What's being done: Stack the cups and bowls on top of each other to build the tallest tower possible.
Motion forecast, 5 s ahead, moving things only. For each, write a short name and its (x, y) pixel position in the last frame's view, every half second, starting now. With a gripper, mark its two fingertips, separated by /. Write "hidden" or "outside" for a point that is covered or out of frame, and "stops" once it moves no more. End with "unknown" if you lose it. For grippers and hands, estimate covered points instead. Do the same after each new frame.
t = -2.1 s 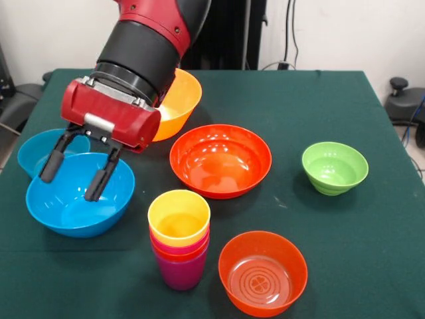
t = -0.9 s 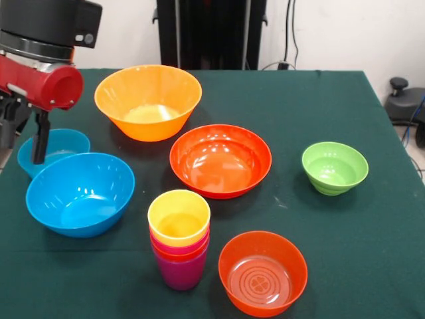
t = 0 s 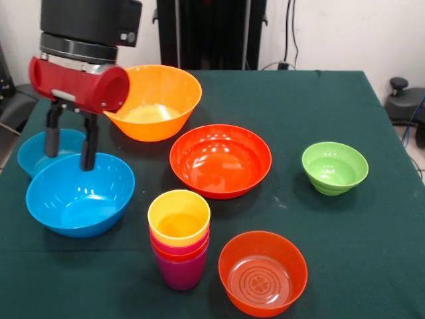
gripper: (82, 168)/(56, 158) (115, 161)/(88, 152) (117, 156)/(89, 146) (135, 149)/(106, 139) (168, 143)/(138, 133) (195, 139)/(164, 129) (214, 140)/(182, 131) (249, 142)/(216, 134) (273, 145)/(239, 138) (274, 146)/(240, 139) (285, 139)/(251, 131)

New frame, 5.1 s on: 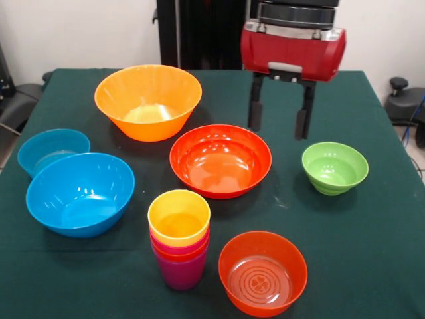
small green bowl: (335, 168) (335, 168) (335, 168) (335, 168) (335, 168) (335, 168) (335, 168) (335, 168) (332, 165) (322, 154) (322, 154)
gripper: (298, 137)/(264, 130) (318, 140)/(287, 133) (313, 151)/(286, 143) (327, 157)/(302, 149) (338, 164)/(314, 157) (332, 160)/(310, 153) (329, 156)/(307, 148) (327, 155)/(305, 147) (319, 157)/(299, 149) (311, 162)/(292, 154) (309, 167)/(290, 159)

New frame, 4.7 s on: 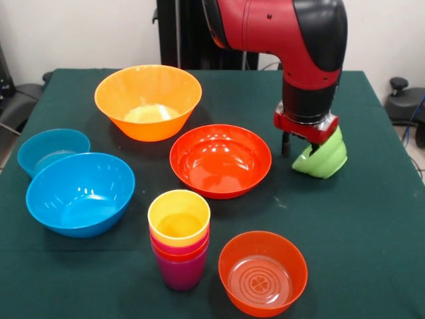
small green bowl: (321, 154) (322, 154) (321, 158) (322, 159) (329, 162) (345, 163) (355, 162) (350, 161) (324, 149) (291, 125) (229, 106)
gripper: (309, 165)/(290, 156) (309, 168)/(290, 160) (311, 174)/(292, 166) (312, 175)/(293, 167) (317, 175)/(297, 167) (336, 168)/(319, 162) (330, 161)/(330, 161) (325, 161)/(325, 161) (301, 153)/(301, 153) (266, 133)/(266, 133) (206, 112)/(206, 112)

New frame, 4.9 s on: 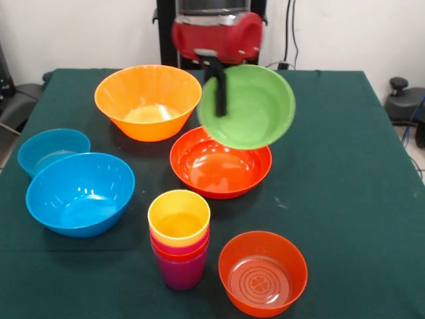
small green bowl: (246, 107) (158, 100) (117, 103) (112, 119) (108, 130) (94, 132) (120, 156) (140, 174) (145, 179) (140, 179) (140, 179)
gripper: (221, 115)/(221, 115) (135, 105)/(135, 105) (90, 107)/(90, 107) (81, 123)/(81, 123) (75, 132)/(75, 132) (58, 134)/(58, 134) (74, 154)/(74, 154) (103, 177)/(103, 177) (108, 181)/(108, 181) (103, 179)/(103, 179) (104, 179)/(104, 179)

